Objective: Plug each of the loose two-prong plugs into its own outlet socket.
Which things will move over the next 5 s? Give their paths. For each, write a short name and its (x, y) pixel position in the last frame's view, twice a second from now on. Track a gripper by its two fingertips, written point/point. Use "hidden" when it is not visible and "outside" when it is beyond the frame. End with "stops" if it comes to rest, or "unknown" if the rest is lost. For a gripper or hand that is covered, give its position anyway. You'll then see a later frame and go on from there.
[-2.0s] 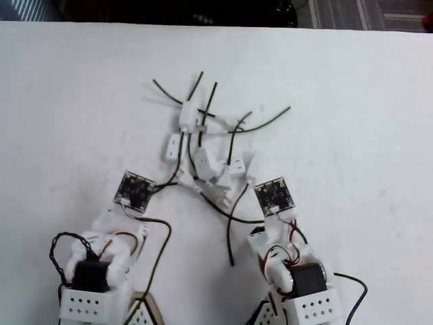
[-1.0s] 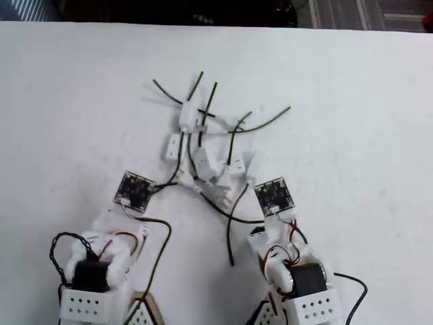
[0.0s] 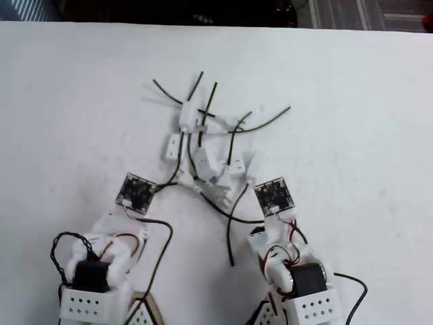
white two-prong plug with black cord: (225, 176) (225, 176) (225, 176) (225, 176) (225, 176) hidden (227, 163) (225, 165) hidden hidden (287, 176)
left gripper: (132, 222)/(137, 224) (129, 215)/(135, 217) (123, 212)/(128, 214) (120, 212)/(125, 214) stops
right gripper: (257, 229)/(263, 227) (257, 229)/(263, 227) (267, 219)/(274, 216) (246, 200)/(254, 194) (225, 181)/(235, 171) (205, 190)/(222, 175) (211, 180)/(230, 169) (218, 170)/(233, 164) (222, 168)/(232, 164) (235, 169)/(246, 165) (281, 176)/(293, 172)

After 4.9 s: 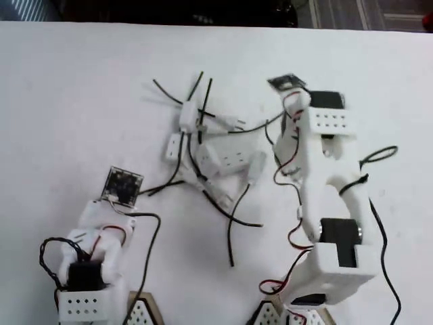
white two-prong plug with black cord: (288, 175) (285, 180) (286, 185) (286, 188) (285, 191) (288, 182) (248, 180) (206, 182) (190, 204) (196, 200) (230, 174)
left gripper: (118, 211)/(124, 213) (118, 211)/(124, 213) (118, 211)/(124, 213) (118, 211)/(124, 213) (118, 211)/(124, 213) (118, 211)/(124, 213) (108, 183)/(114, 184) (108, 143)/(113, 143) (149, 148)/(163, 152) (171, 163)/(191, 173) (135, 150)/(155, 156)
right gripper: (281, 175)/(293, 171) (280, 180)/(292, 176) (281, 186)/(293, 182) (284, 203)/(297, 188) (283, 203)/(294, 191) (284, 190)/(296, 181) (243, 188)/(254, 181) (198, 179)/(210, 173) (179, 200)/(190, 192) (186, 196)/(197, 189) (223, 168)/(234, 165)

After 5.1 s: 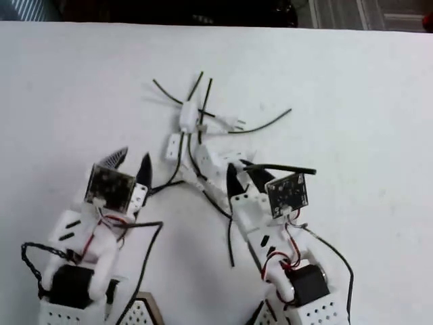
white two-prong plug with black cord: (237, 169) (246, 165) stops
white outlet socket with black cord: (175, 146) (175, 146) (175, 146) (175, 148) (172, 146) (166, 142) (160, 137) (159, 136) (158, 136) (158, 155) (159, 204)
white outlet socket with black cord: (188, 118) (188, 118) (188, 118) (191, 119) (193, 120) (194, 123) (196, 126) (191, 129) (186, 131) stops
left gripper: (127, 147)/(148, 152) (144, 130)/(168, 142) (150, 127)/(170, 139) (165, 134)/(184, 146) (172, 137)/(190, 148) (167, 135)/(183, 143) (161, 132)/(177, 139) (155, 136)/(170, 143) (148, 140)/(164, 147) (148, 158)/(165, 166) (159, 196)/(178, 209)
right gripper: (230, 162)/(241, 160) (239, 158)/(250, 155) stops

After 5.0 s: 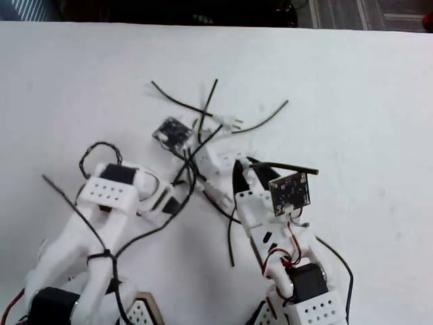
white two-prong plug with black cord: (244, 166) (212, 186) (164, 200) (149, 205) (142, 206) (144, 203) (144, 203) (145, 204) (145, 203) (144, 201) (153, 188)
white outlet socket with black cord: (159, 204) (159, 204) (159, 204) (159, 204) (159, 204) hidden hidden hidden hidden hidden (172, 188)
left gripper: (159, 196)/(178, 209) (98, 179)/(133, 182) (78, 193)/(106, 186) (74, 194)/(100, 186) stops
right gripper: (237, 159)/(248, 156) (205, 187)/(216, 179) (162, 211)/(170, 197) (149, 216)/(156, 202) (141, 217)/(148, 202) (140, 212)/(149, 199) (143, 214)/(151, 199) (147, 217)/(154, 199) (148, 217)/(155, 199) (148, 215)/(155, 197) (154, 198)/(161, 183)

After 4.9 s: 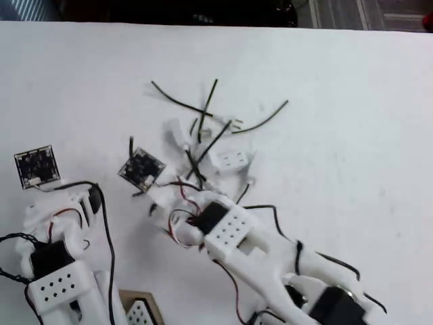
white two-prong plug with black cord: (147, 199) (175, 144) (234, 81) (235, 90) (236, 96) stops
white outlet socket with black cord: (167, 199) (191, 146) (252, 83) (250, 91) hidden hidden hidden hidden (250, 97) stops
white two-prong plug with black cord: (225, 122) (225, 122) (225, 122) (225, 122) (225, 122) (225, 122) (222, 121) (226, 119) (256, 142) (268, 189) (266, 203)
right gripper: (150, 210)/(156, 194) (168, 150)/(180, 139) (226, 83)/(240, 77) (228, 93)/(246, 87) (224, 112)/(242, 103) (217, 127)/(232, 116) (216, 126)/(229, 116) (223, 124)/(233, 115) (254, 146)/(263, 136) (266, 194)/(275, 184) (263, 207)/(272, 198)

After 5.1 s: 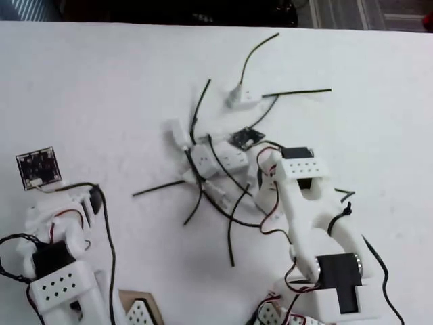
white two-prong plug with black cord: (265, 204) (258, 199) (261, 200) (260, 201) (260, 199) (260, 198) (260, 199) (259, 201) (266, 196) (246, 177) (205, 169)
left gripper: (72, 196)/(99, 188) (72, 196)/(99, 188) (72, 196)/(99, 188) (72, 196)/(99, 188) (72, 196)/(99, 188) (72, 196)/(99, 188) (72, 196)/(99, 188) (72, 196)/(99, 188) (74, 196)/(101, 188) (81, 178)/(116, 172) (89, 152)/(134, 149)
right gripper: (262, 208)/(271, 199) (255, 204)/(266, 194) (256, 205)/(270, 194) (256, 206)/(271, 195) (256, 205)/(271, 194) (256, 204)/(271, 194) (256, 204)/(267, 195) (256, 206)/(267, 197) (261, 203)/(273, 193) (241, 186)/(253, 176) (203, 179)/(214, 170)

